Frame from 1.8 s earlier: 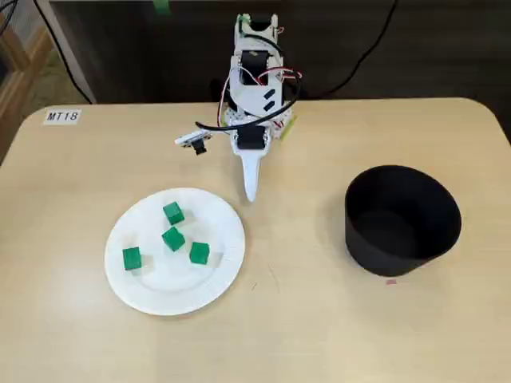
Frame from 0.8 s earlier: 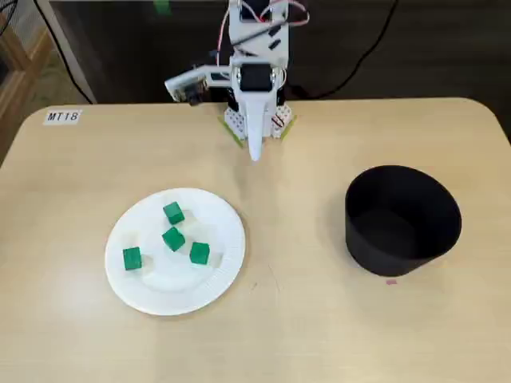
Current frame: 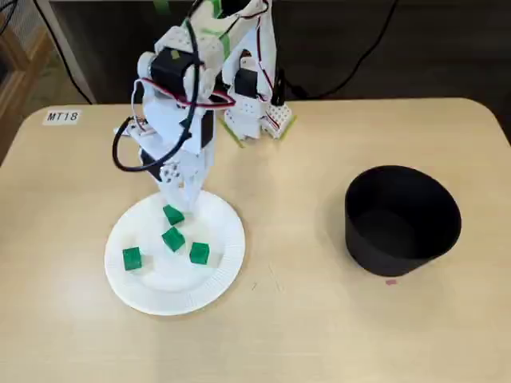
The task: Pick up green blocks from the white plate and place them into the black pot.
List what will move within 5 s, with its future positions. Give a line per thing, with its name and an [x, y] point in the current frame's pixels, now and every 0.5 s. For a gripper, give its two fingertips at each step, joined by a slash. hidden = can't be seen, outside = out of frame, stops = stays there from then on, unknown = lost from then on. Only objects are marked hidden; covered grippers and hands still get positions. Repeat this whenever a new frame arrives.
green block: [132, 259] [132, 259] [132, 259] [131, 259] [121, 263] [123, 268] [245, 231] [366, 194] [391, 203] [391, 224] [391, 228]
gripper: [180, 210]/[180, 210] [150, 235]/[131, 241] [144, 242]/[111, 252] [143, 252]/[113, 264] [128, 261]/[116, 265] [129, 273]/[115, 279] [440, 208]/[456, 210] [388, 188]/[400, 194] [395, 182]/[426, 196] [363, 193]/[364, 194] [187, 186]/[187, 186]

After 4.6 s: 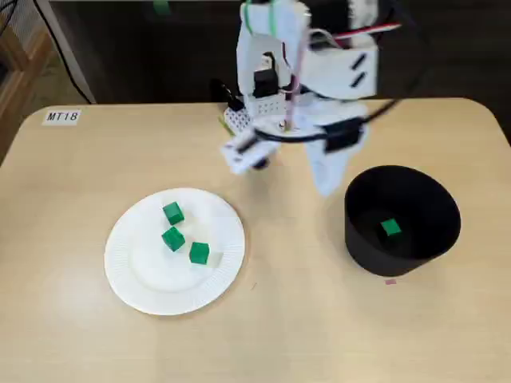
green block: [200, 253] [200, 253] [200, 253] [200, 254] [200, 255] [195, 260] [244, 237] [346, 201] [391, 216] [398, 243] [406, 241]
gripper: [319, 196]/[319, 196] [198, 196]/[198, 196] [205, 211]/[200, 226] [205, 214]/[197, 256] [204, 240]/[198, 282] [200, 255]/[197, 266] [190, 243]/[186, 250] [383, 192]/[391, 197] [404, 198]/[411, 204] [401, 201]/[422, 215] [221, 212]/[221, 212]

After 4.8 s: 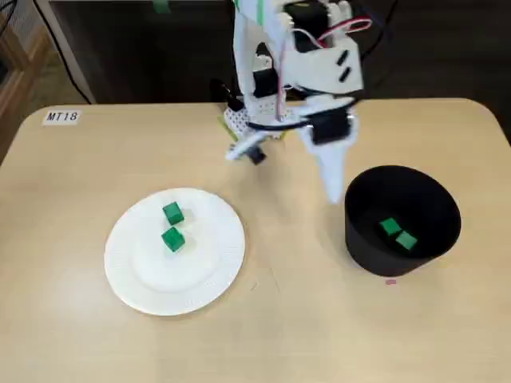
green block: [173, 239] [173, 239] [173, 239] [173, 239] [176, 239] [194, 232] [273, 217] [380, 201] [401, 221] [396, 252] [396, 252]
gripper: [322, 204]/[322, 204] [175, 204]/[174, 204] [180, 209]/[150, 235] [184, 220]/[159, 243] [177, 234]/[168, 241] [148, 228]/[137, 231] [356, 199]/[365, 200] [401, 199]/[410, 200] [395, 196]/[425, 198] [281, 205]/[281, 205] [187, 184]/[187, 184]

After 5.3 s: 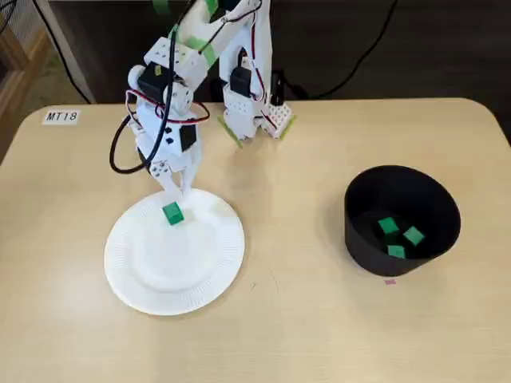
green block: [173, 213] [173, 213] [168, 234] [162, 254] [376, 189] [411, 185] [405, 198] [398, 220] [392, 235] stops
gripper: [180, 193]/[180, 193] [184, 202]/[151, 223] [176, 211]/[166, 217] [147, 249]/[137, 254] [387, 197]/[394, 194] [406, 191]/[415, 189] [397, 197]/[408, 196] [381, 203]/[396, 201] [271, 195]/[271, 195] [272, 198]/[272, 198] [271, 199]/[271, 199]

